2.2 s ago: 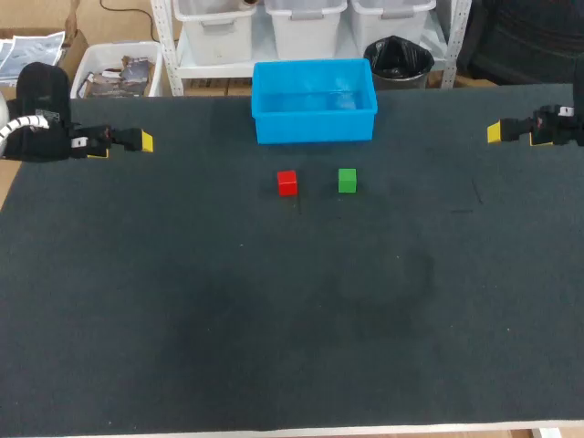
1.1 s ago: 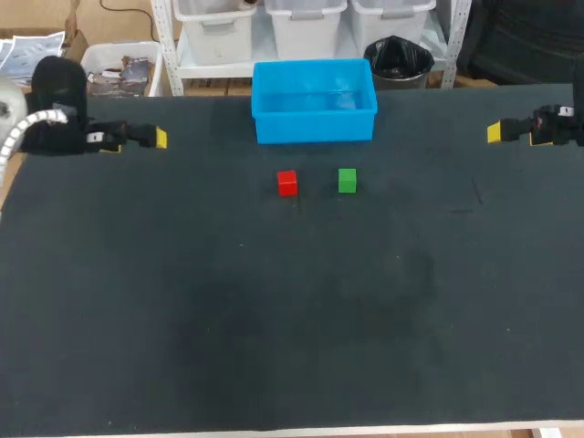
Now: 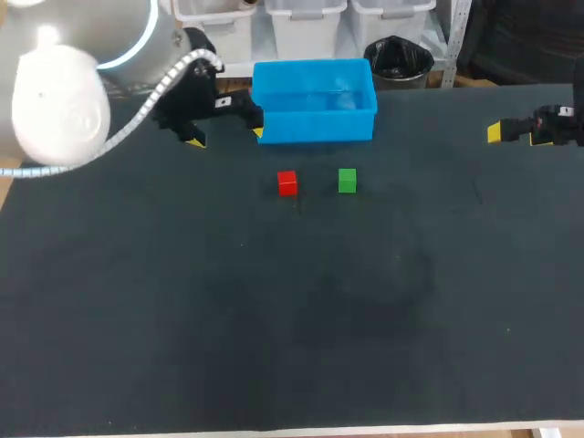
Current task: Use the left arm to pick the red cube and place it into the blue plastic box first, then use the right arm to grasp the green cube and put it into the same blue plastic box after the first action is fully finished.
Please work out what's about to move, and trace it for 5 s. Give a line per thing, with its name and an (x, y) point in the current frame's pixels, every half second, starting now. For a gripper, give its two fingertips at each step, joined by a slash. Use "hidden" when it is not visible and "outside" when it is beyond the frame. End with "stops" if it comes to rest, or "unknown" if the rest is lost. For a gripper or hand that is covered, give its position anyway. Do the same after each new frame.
red cube: (287, 183) (287, 183) (287, 183) (287, 183) (287, 183) (287, 183) (287, 183) (287, 183) (286, 180) (281, 164) (275, 147)
robot's left gripper: (203, 143)/(255, 134) (201, 138)/(257, 135) (211, 143)/(267, 140) (237, 145)/(290, 140) (244, 155)/(295, 150) (244, 154)/(296, 149) (255, 176)/(304, 172) (256, 182)/(304, 177) (261, 188)/(299, 184) (271, 175)/(288, 173) (260, 139)/(278, 136)

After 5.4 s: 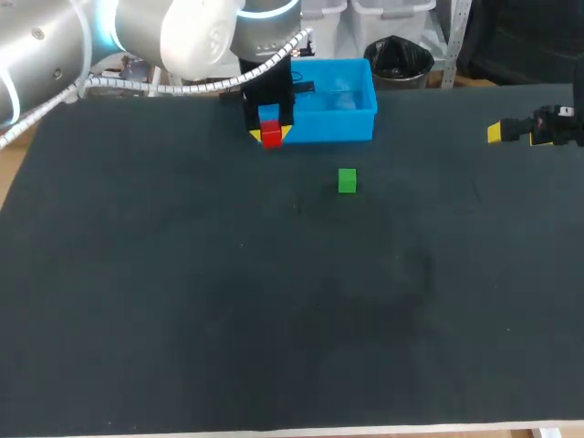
red cube: (271, 134) (273, 105) (276, 73) (276, 65) (276, 77) (289, 100) (298, 118) stops
robot's left gripper: (259, 138)/(276, 135) (261, 111)/(279, 107) (265, 80)/(282, 73) (267, 73)/(282, 65) (266, 84)/(280, 77) (257, 78)/(288, 62) (247, 64)/(292, 42) (233, 75)/(281, 58) (227, 95)/(276, 77) (226, 98)/(275, 81) (222, 91)/(272, 84)

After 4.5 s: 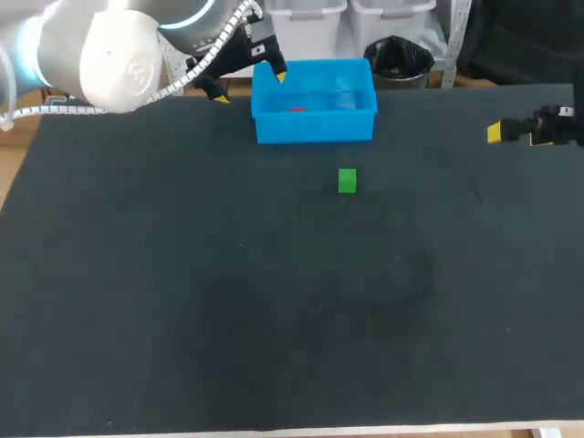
robot's left gripper: (226, 98)/(275, 81) (223, 91)/(273, 83) (207, 90)/(252, 92) (205, 89)/(243, 98) (208, 94)/(233, 113) (207, 97)/(228, 116) (219, 95)/(233, 122) (221, 105)/(229, 137) stops
robot's right gripper: (493, 138)/(534, 140) (493, 138)/(534, 140) (493, 138)/(534, 140) (493, 138)/(534, 140) (493, 138)/(534, 140) (493, 138)/(534, 140) (493, 138)/(534, 140) (493, 138)/(534, 140) (493, 138)/(534, 140) (474, 141)/(515, 142) (428, 130)/(472, 130)

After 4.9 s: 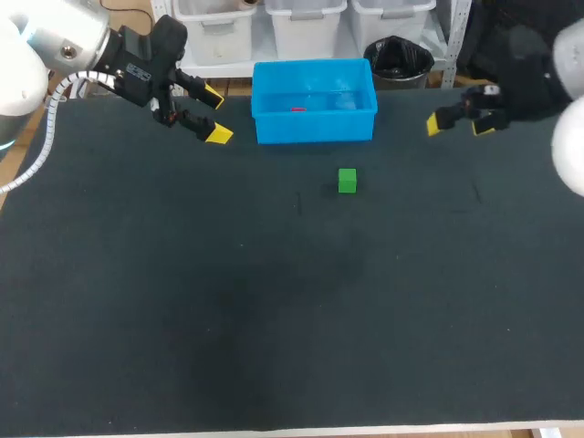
robot's right gripper: (434, 132)/(477, 131) (383, 124)/(431, 123) (351, 113)/(401, 109) (350, 112)/(400, 108) (359, 134)/(411, 130) (349, 140)/(403, 132) (337, 137)/(390, 129) (327, 132)/(381, 124) (327, 134)/(381, 126) (329, 154)/(381, 148) (328, 169)/(379, 162)

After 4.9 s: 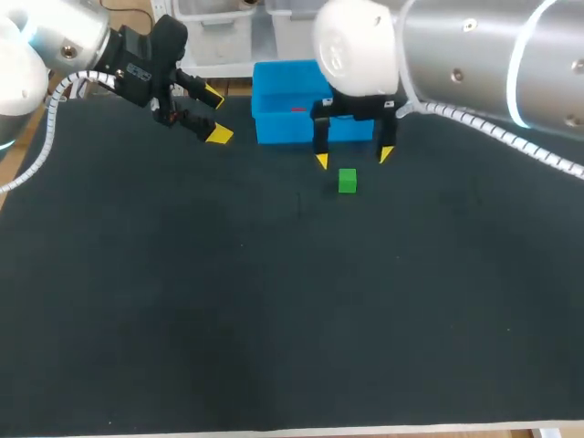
green cube: (347, 181) (347, 181) (347, 181) (347, 181) (347, 181) (347, 181) (347, 181) (347, 181) (349, 177) (353, 157) (351, 113)
robot's right gripper: (329, 167)/(380, 161) (330, 180)/(379, 173) (330, 188)/(378, 181) (322, 186)/(369, 178) (328, 195)/(376, 189) (331, 198)/(378, 192) (326, 197)/(373, 190) (335, 195)/(362, 191) (344, 190)/(360, 187) (347, 170)/(364, 167) (343, 127)/(361, 124)

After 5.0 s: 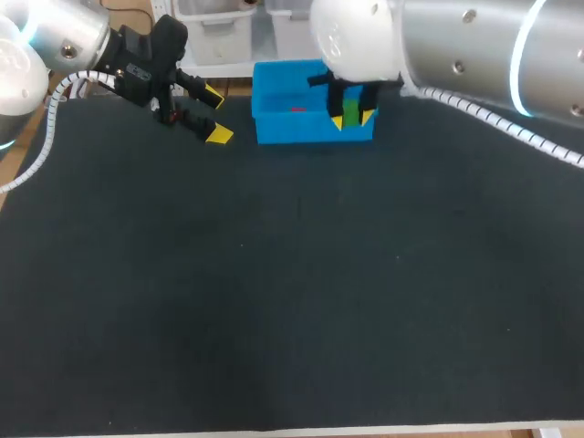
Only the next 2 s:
green cube: (351, 113) (353, 88) (355, 63) (353, 55) (352, 67)
robot's right gripper: (343, 127)/(361, 124) (344, 102)/(361, 100) (345, 72)/(360, 72) (341, 61)/(355, 60) (343, 77)/(355, 76)

